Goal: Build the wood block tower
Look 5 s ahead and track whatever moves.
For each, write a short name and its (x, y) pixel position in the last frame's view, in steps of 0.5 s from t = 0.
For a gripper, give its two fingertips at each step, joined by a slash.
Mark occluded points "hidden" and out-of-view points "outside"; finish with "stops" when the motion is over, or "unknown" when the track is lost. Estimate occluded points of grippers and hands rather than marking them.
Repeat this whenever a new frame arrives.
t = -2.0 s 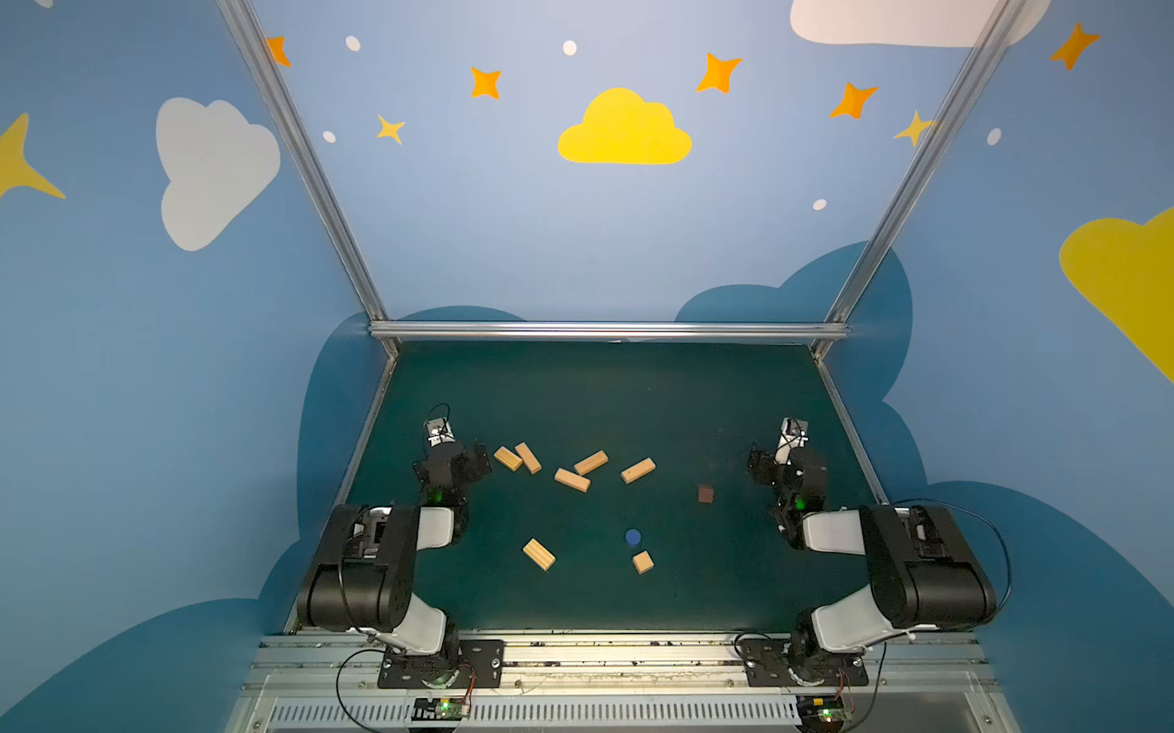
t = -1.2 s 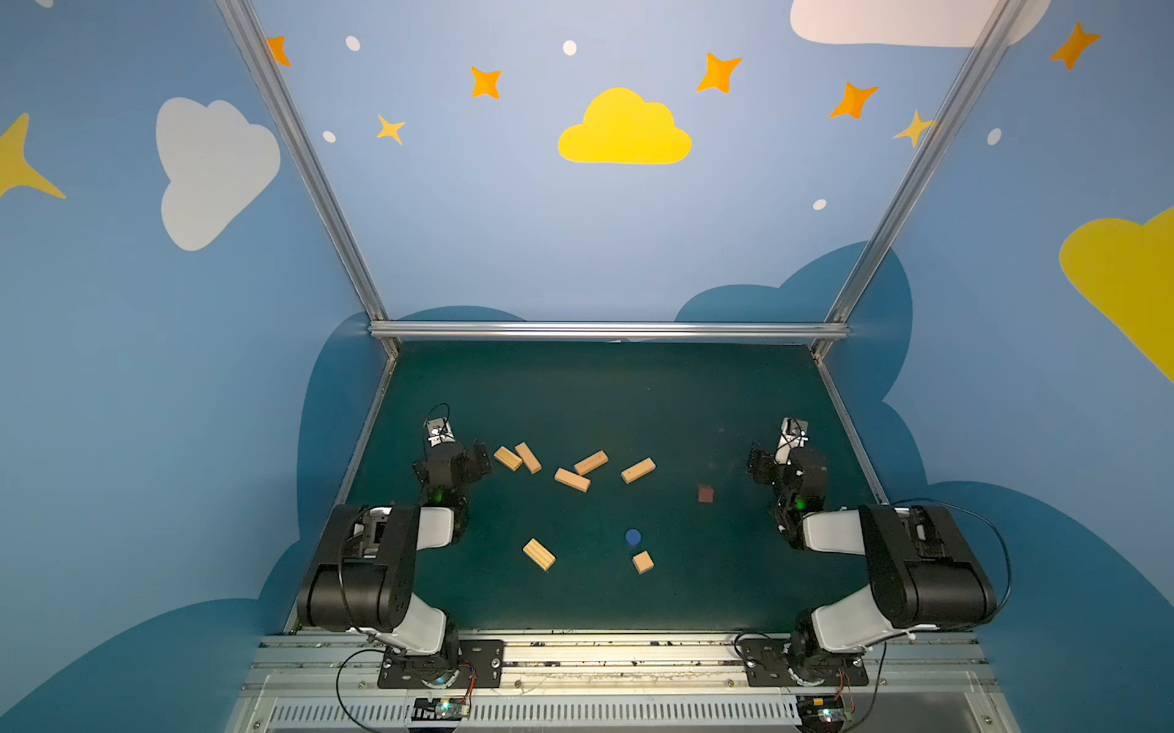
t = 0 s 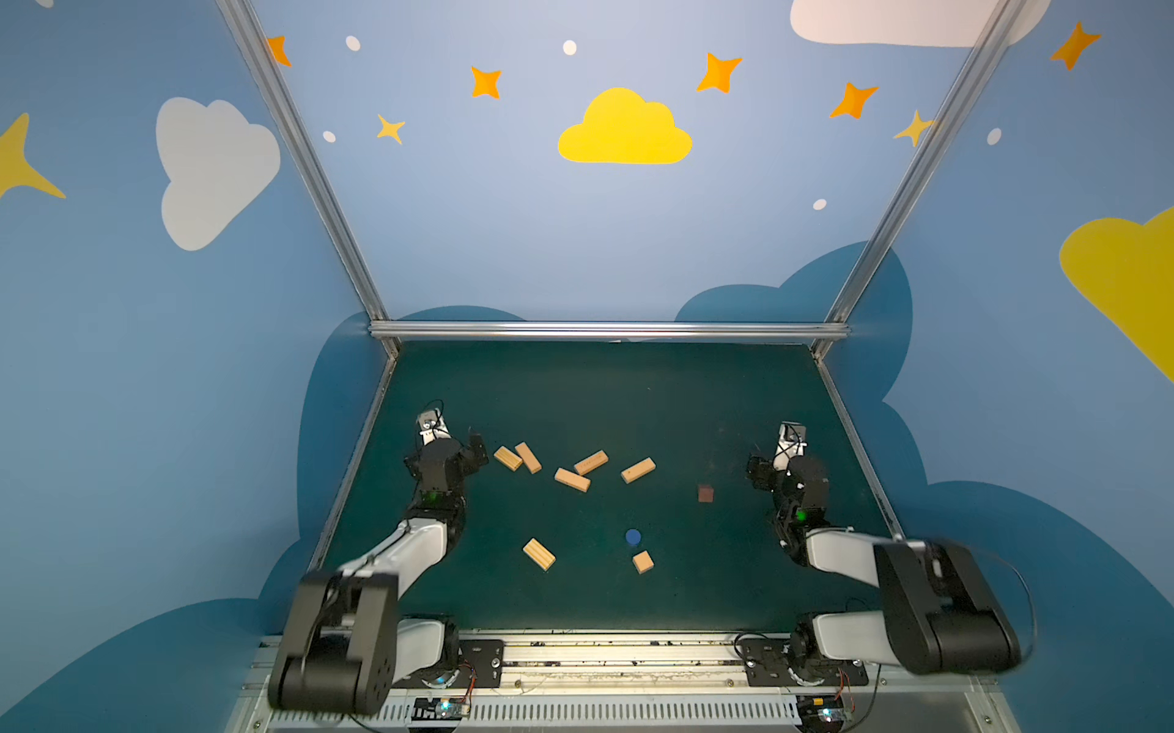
left gripper: (477, 432)/(462, 443) (504, 332)/(486, 348) (578, 478)/(550, 493) (576, 476)/(550, 493) (583, 495)/(552, 513) (580, 498)/(550, 517) stops
right gripper: (748, 471)/(754, 456) (754, 432)/(747, 410) (704, 498)/(686, 478) (666, 498)/(648, 478) (640, 482)/(624, 460) (639, 478)/(618, 460) (635, 482)/(613, 465) (632, 489)/(612, 471) (634, 489)/(614, 471) stops

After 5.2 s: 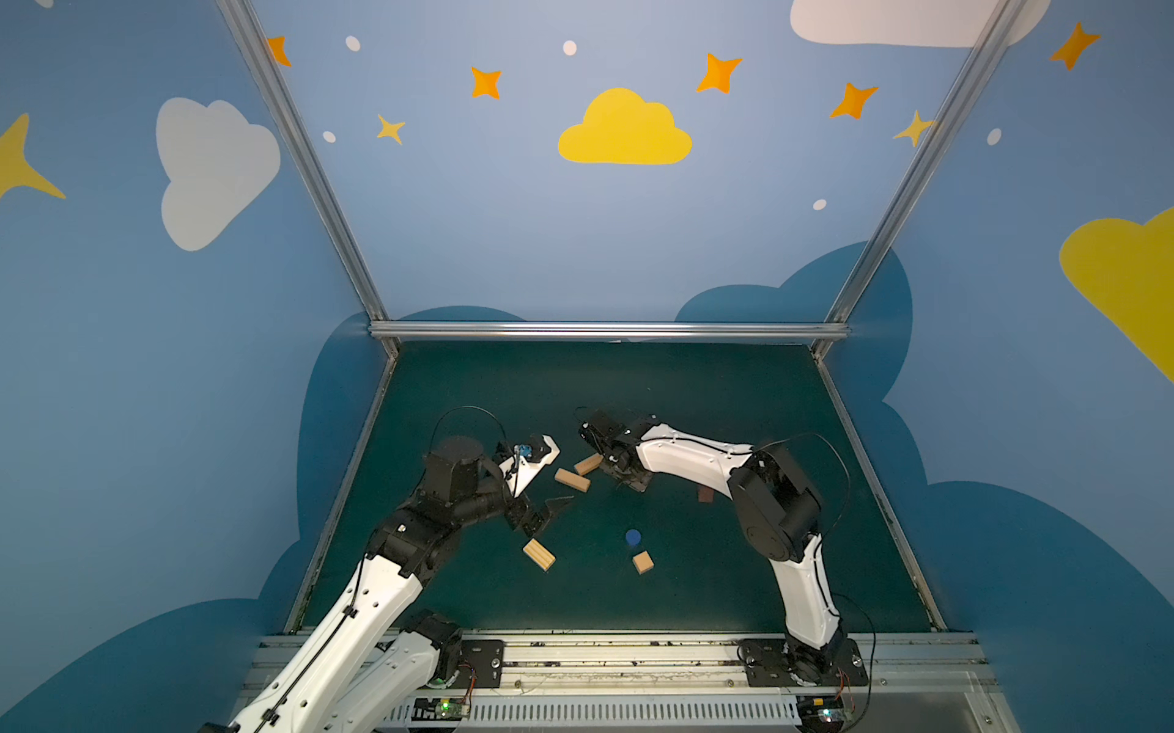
long wooden block: (638, 471) (638, 471) (638, 471) (638, 471) (638, 471) (638, 471) (638, 471) (639, 467) (642, 458) (639, 435) (634, 424)
right gripper: (642, 489)/(622, 467) (644, 489)/(624, 467) (646, 487)/(626, 465) (647, 487)/(626, 465) (647, 487)/(627, 465) (647, 485)/(630, 465) (645, 481)/(633, 465) (646, 476)/(633, 463) (651, 465)/(633, 457) (648, 442)/(630, 439) (643, 431)/(625, 431)

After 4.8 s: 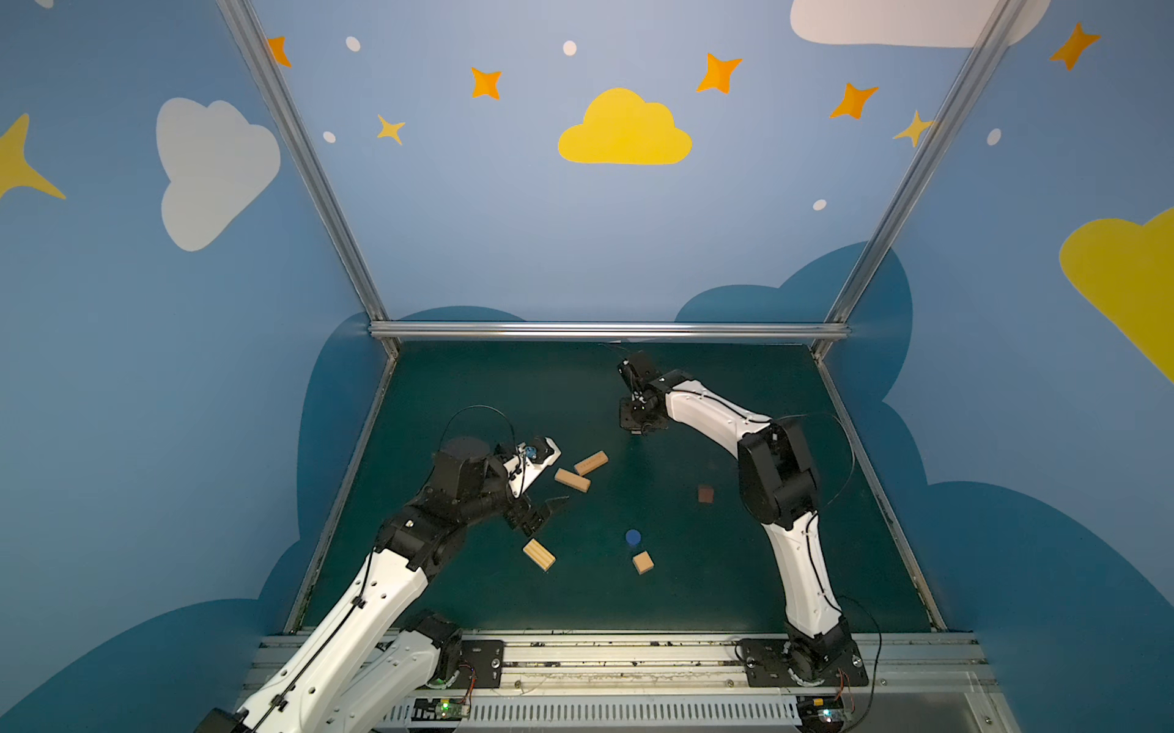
long wooden block: (637, 420) (631, 431) (631, 438) (631, 439) hidden hidden hidden (638, 454) stops
right gripper: (646, 427)/(627, 427) (640, 436)/(622, 436) (640, 443)/(622, 443) (640, 445)/(622, 445) (640, 447)/(622, 447) (640, 448)/(622, 448) (642, 452)/(624, 452) (648, 460)/(629, 460) stops

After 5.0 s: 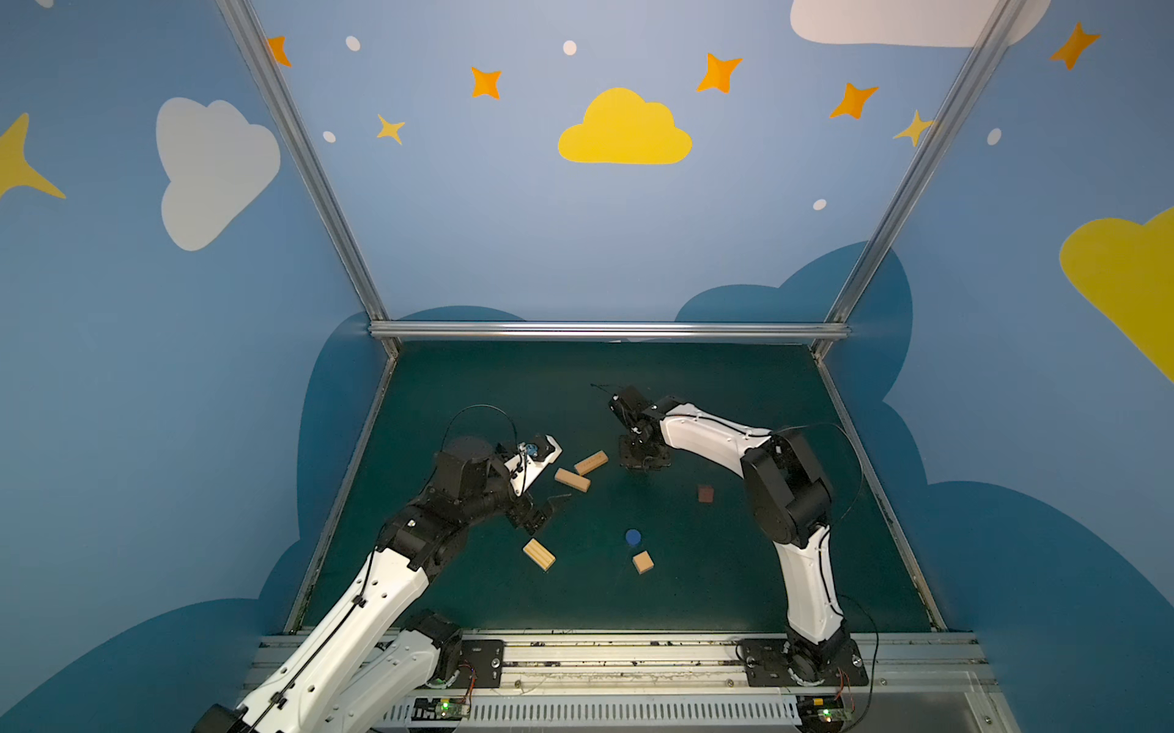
left gripper: (572, 495)/(548, 515) (571, 470)/(551, 489) (561, 427)/(549, 443) (540, 406)/(535, 421) (518, 398)/(526, 414) (513, 397)/(524, 414) stops
right gripper: (655, 462)/(624, 462) (653, 457)/(621, 458) (640, 454)/(614, 451) (623, 465)/(601, 453) (620, 489)/(598, 480) (608, 494)/(590, 485) (595, 492)/(587, 479) (582, 490)/(583, 474) (570, 493)/(580, 473) stops

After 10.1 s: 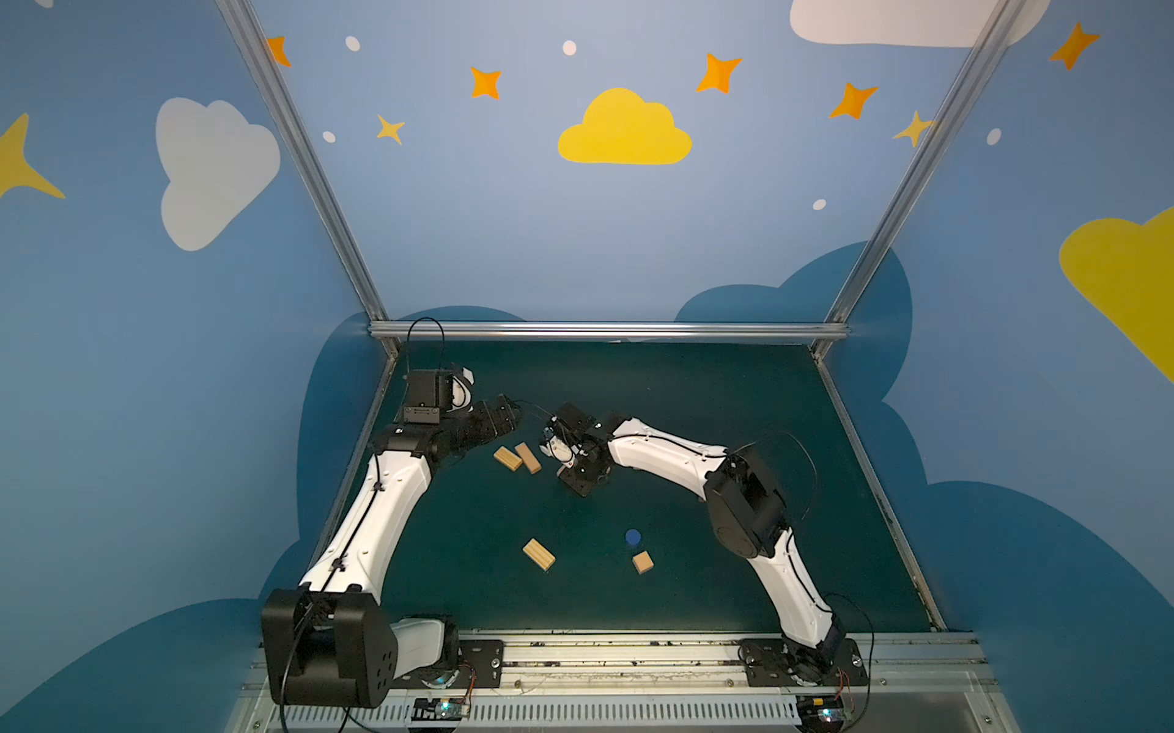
long wooden block: (574, 478) (577, 470) (598, 457) (628, 446) (637, 443) hidden (654, 452) stops
left gripper: (504, 394)/(516, 410) (508, 394)/(519, 410) (529, 404)/(539, 421) (567, 432)/(571, 448) (587, 457)/(583, 473) stops
right gripper: (574, 489)/(581, 475) (577, 483)/(586, 468) (596, 472)/(608, 459) (622, 460)/(639, 453) (630, 456)/(648, 452) (636, 453)/(654, 452) (647, 457)/(665, 457) stops

